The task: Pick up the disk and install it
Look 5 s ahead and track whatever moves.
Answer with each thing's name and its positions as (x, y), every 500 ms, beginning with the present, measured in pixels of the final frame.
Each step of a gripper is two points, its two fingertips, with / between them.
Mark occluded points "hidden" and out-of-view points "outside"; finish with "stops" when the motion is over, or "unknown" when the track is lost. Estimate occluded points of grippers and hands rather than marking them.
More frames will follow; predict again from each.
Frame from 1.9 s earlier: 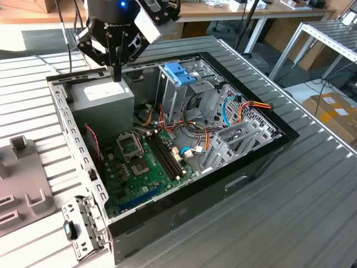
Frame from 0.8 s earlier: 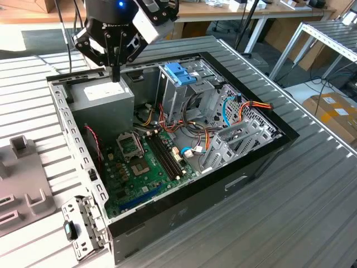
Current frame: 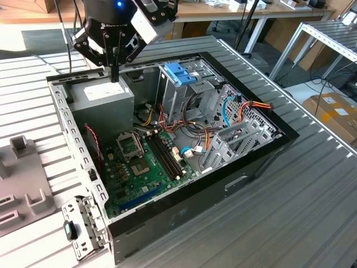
gripper: (115, 81)/(115, 81) (115, 81)/(114, 81) (114, 81)/(114, 81) (114, 81)/(113, 81) (113, 81)/(113, 82) (112, 82)/(111, 82) (111, 82)/(110, 82) (109, 82)/(109, 82) (108, 83)/(108, 83) stops

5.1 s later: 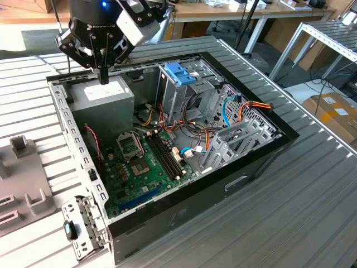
gripper: (105, 83)/(105, 83) (104, 83)/(104, 83) (102, 84)/(102, 84) (101, 84)/(101, 84) (100, 84)/(100, 84) (99, 85)/(98, 85) (97, 85)/(97, 85) (96, 85)/(96, 85) (95, 85)/(95, 85) stops

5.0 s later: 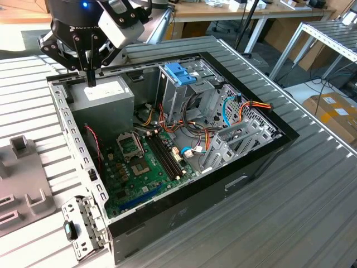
gripper: (92, 86)/(92, 86) (91, 86)/(91, 86) (90, 86)/(90, 86) (89, 87)/(89, 87) (88, 87)/(87, 87) (86, 87)/(86, 87) (85, 87)/(85, 87) (84, 88)/(83, 88) (82, 88)/(82, 88) (81, 88)/(80, 88) (79, 89)/(79, 89)

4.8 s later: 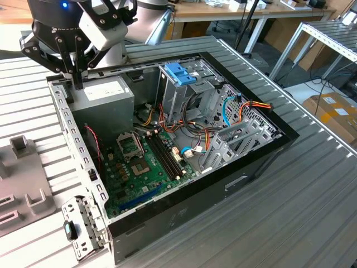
gripper: (80, 89)/(79, 89) (78, 89)/(78, 89) (77, 89)/(76, 89) (75, 89)/(75, 90) (74, 90)/(74, 90) (73, 90)/(73, 90) (71, 90)/(71, 90) (70, 91)/(70, 91) (68, 91)/(68, 91) (66, 92)/(66, 92) (64, 92)/(64, 92)

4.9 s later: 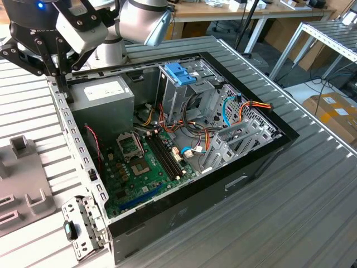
gripper: (64, 92)/(64, 92) (63, 92)/(62, 92) (61, 93)/(61, 93) (59, 93)/(59, 93) (58, 93)/(57, 93) (56, 94)/(56, 94) (54, 94)/(54, 94) (52, 94)/(52, 94) (51, 95)/(50, 95) (48, 95)/(48, 95) (47, 96)/(46, 96)

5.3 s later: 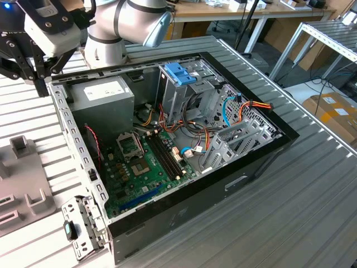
gripper: (45, 96)/(45, 96) (43, 96)/(42, 97) (41, 97)/(40, 97) (39, 97)/(38, 97) (37, 98)/(36, 98) (35, 98)/(34, 98) (32, 99)/(32, 99) (30, 99)/(30, 99) (29, 99)/(28, 100) (26, 100)/(26, 100) (24, 101)/(23, 101)

